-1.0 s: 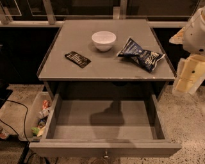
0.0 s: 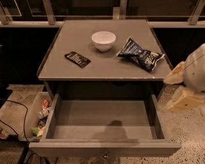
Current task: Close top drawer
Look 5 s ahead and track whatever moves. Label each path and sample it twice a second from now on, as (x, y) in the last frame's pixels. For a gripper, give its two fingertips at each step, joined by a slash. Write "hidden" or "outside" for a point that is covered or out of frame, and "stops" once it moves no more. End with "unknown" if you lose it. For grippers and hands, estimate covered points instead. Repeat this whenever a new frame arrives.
robot gripper with yellow fingers: (164, 82)/(166, 109) (162, 111)/(163, 119) (160, 117)/(161, 122) (158, 126)/(158, 129) (154, 139)/(154, 143) (150, 153)/(150, 157) (143, 159)/(143, 163) (138, 156)/(139, 160) (135, 153)/(135, 158) stops

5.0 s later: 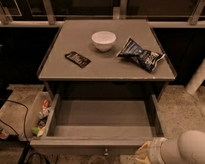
gray top drawer: (105, 117) (105, 113) (105, 102) (105, 101) (105, 100) (105, 100) (105, 100) (105, 99) (105, 98) (105, 98) (105, 92)
robot gripper with yellow fingers: (135, 153)/(135, 158) (139, 142)/(136, 162) (145, 120)/(136, 158) (139, 113)/(136, 126) (140, 107)/(139, 111) (142, 119)/(141, 122) (142, 122)/(141, 126) (137, 121)/(136, 124) (135, 119)/(135, 123) (136, 120)/(135, 123) (139, 108)/(133, 128)

